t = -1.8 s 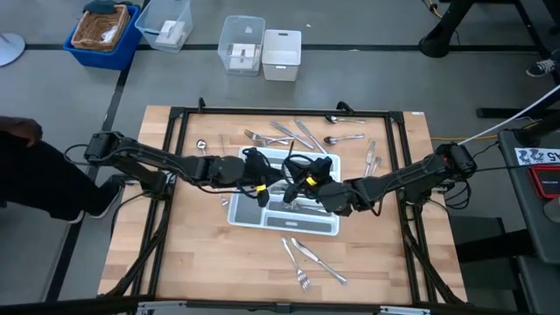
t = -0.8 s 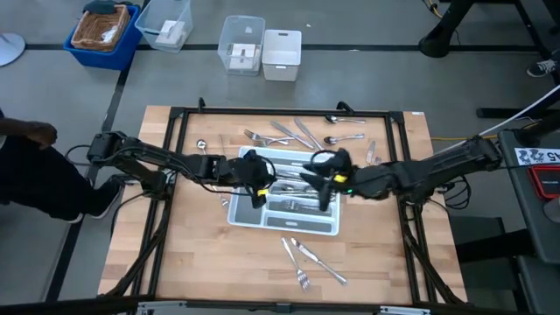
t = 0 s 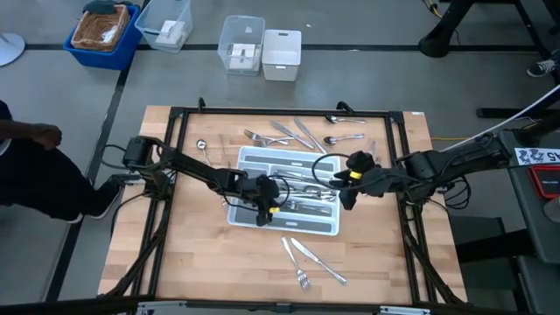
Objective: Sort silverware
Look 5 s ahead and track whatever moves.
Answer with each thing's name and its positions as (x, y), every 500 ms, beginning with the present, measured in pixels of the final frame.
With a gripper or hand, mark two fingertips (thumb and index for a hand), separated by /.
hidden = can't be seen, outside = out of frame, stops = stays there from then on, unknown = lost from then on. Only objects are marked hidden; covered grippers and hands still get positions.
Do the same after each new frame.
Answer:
silver fork: (225, 154) (225, 154) (225, 154) hidden hidden hidden (276, 153) (283, 173) (295, 196) (300, 205) (302, 207)
human hand: (46, 149)/(58, 144) (55, 146)/(66, 142) (55, 142)/(66, 137) (50, 139)/(60, 135) (46, 135)/(55, 132) (41, 124)/(51, 121) (32, 94)/(42, 95) (26, 65)/(35, 68) (29, 61)/(38, 63) (26, 62)/(35, 64) (21, 61)/(30, 63)
robot's left gripper: (277, 206)/(277, 206) (279, 201)/(281, 205) (233, 193)/(235, 195) (224, 166)/(227, 168) (226, 164)/(229, 165) (226, 169)/(227, 169) (242, 161)/(242, 161) (280, 196)/(280, 196) (281, 209)/(281, 209) (281, 207)/(279, 210) (264, 194)/(265, 197)

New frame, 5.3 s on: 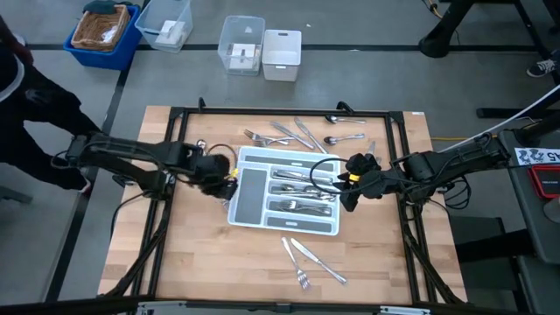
large silver spoon: (371, 177) (371, 177) (371, 177) (371, 177) (371, 177) (370, 178) (368, 179) (355, 184) (344, 189) (338, 192) (327, 188)
silver table knife: (368, 165) (368, 165) (368, 165) (368, 165) (368, 165) (367, 166) (366, 168) (356, 168) (348, 169) (343, 170) (341, 169)
robot's left gripper: (224, 195)/(228, 197) (212, 198)/(216, 198) (214, 199)/(218, 199) stops
robot's right gripper: (333, 184)/(338, 177) (347, 179)/(353, 174) (372, 175)/(380, 174) (369, 180)/(377, 182) (370, 178)/(373, 179) (372, 181)/(374, 182) (368, 186)/(370, 187) (357, 193)/(358, 193) (340, 193)/(340, 193) (337, 199)/(337, 199) (327, 197)/(327, 197)

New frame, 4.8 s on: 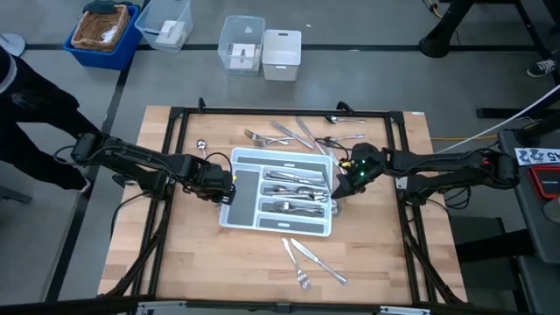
large silver spoon: (332, 193) (320, 179) (313, 174) (307, 186) (301, 194) stops
robot's left gripper: (217, 198)/(221, 199) (217, 198)/(221, 199) (217, 197)/(221, 198) (218, 195)/(221, 196) (218, 195)/(221, 196) (218, 195)/(221, 196) (232, 195)/(235, 196) (261, 194)/(262, 197) (269, 203)/(268, 207) (291, 238)/(288, 242) (293, 261)/(290, 265)
robot's right gripper: (331, 198)/(331, 198) (319, 181)/(319, 181) (313, 176)/(313, 176) (309, 186)/(309, 186) (310, 194)/(310, 193) (310, 193)/(310, 193) (310, 196)/(309, 190) (303, 184)/(304, 178) (308, 201)/(310, 196) (316, 230)/(319, 227) (324, 244)/(328, 240)

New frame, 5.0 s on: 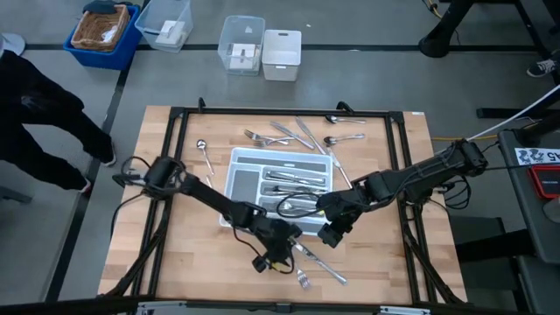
large silver fork: (296, 265) (296, 265) (296, 265) (296, 265) (295, 266) (294, 265) (291, 265) (293, 259) (296, 239) (299, 215) (302, 192)
robot's left gripper: (293, 261)/(290, 265) (297, 258)/(294, 261) (301, 259)/(298, 262) (294, 265)/(291, 268) (295, 261)/(292, 264) (288, 260)/(286, 262) (286, 261)/(286, 261) (291, 260)/(290, 261) (293, 240)/(293, 240) (282, 212)/(283, 212) (286, 183)/(286, 183)
robot's right gripper: (324, 244)/(328, 240) (324, 243)/(328, 239) (325, 244)/(328, 240) (325, 244)/(328, 240) (325, 244)/(328, 240) (325, 244)/(328, 240) (325, 245)/(328, 241) (325, 239)/(327, 234) (329, 223)/(330, 217) (324, 200)/(328, 196) (317, 179)/(322, 177)

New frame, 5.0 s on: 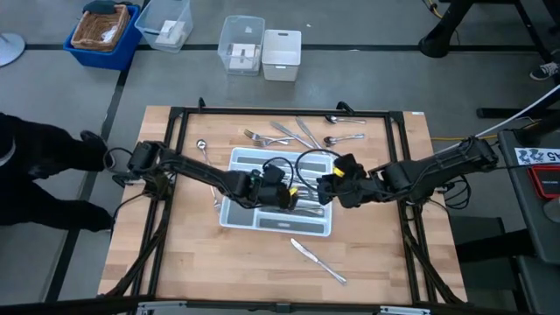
large silver fork: (302, 192) (303, 172) (305, 153) (306, 142) (306, 144) (306, 147) (304, 154) (301, 164) (299, 174) (301, 186) (301, 194)
robot's left gripper: (286, 183)/(286, 183) (289, 159)/(290, 159) (296, 145)/(296, 145) (302, 148)/(302, 149) (302, 150)/(302, 150) (302, 153)/(302, 153) (303, 158)/(303, 159) (291, 181)/(291, 181) (292, 182)/(293, 183) (277, 182)/(280, 188) (262, 190)/(265, 196)
robot's right gripper: (317, 179)/(322, 177) (350, 150)/(354, 147) (343, 146)/(342, 145) (321, 143)/(321, 142) (310, 143)/(311, 143) (302, 142)/(304, 142) (300, 145)/(300, 145) (297, 171)/(297, 171) (297, 171)/(297, 171) (305, 188)/(305, 188) (316, 189)/(316, 189)

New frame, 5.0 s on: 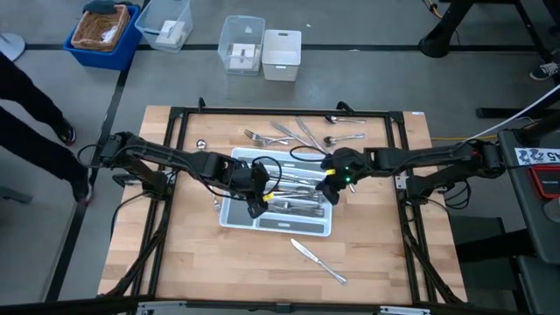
large silver fork: (301, 194) (299, 201) (297, 207) stops
robot's left gripper: (262, 190)/(265, 196) (261, 190)/(263, 197) (261, 190)/(263, 197) (253, 190)/(257, 197) (246, 191)/(249, 197) (242, 166)/(245, 172) (241, 133)/(245, 139) (242, 123)/(246, 128) stops
robot's right gripper: (316, 189)/(316, 189) (308, 205)/(308, 205) (300, 210)/(301, 208) (308, 225)/(309, 224) (324, 184)/(325, 182) (340, 141)/(341, 139) (342, 131)/(342, 130) (340, 141)/(341, 139) (340, 137)/(340, 135) (346, 137)/(346, 135) (342, 132)/(342, 130)

